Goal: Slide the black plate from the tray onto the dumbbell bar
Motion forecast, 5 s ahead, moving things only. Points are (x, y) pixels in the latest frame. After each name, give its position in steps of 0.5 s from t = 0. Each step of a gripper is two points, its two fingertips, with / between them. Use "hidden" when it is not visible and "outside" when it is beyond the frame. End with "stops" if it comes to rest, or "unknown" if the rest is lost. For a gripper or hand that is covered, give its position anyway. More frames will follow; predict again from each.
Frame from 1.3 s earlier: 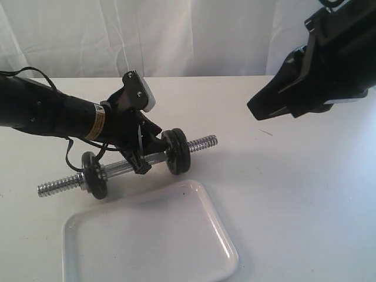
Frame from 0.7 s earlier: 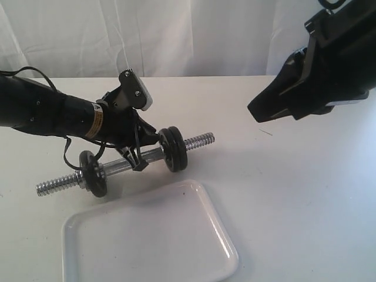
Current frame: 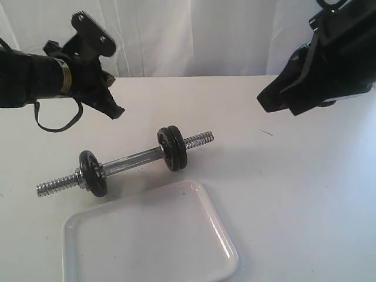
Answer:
robot's left gripper: (113, 80)/(115, 82) outside outside outside outside outside stops
robot's right gripper: (264, 103)/(264, 103) (268, 132)/(268, 132) (273, 175)/(273, 175) (273, 175)/(273, 175) (273, 174)/(273, 174) (273, 174)/(273, 174) (273, 174)/(273, 174) (302, 147)/(303, 147) outside outside outside

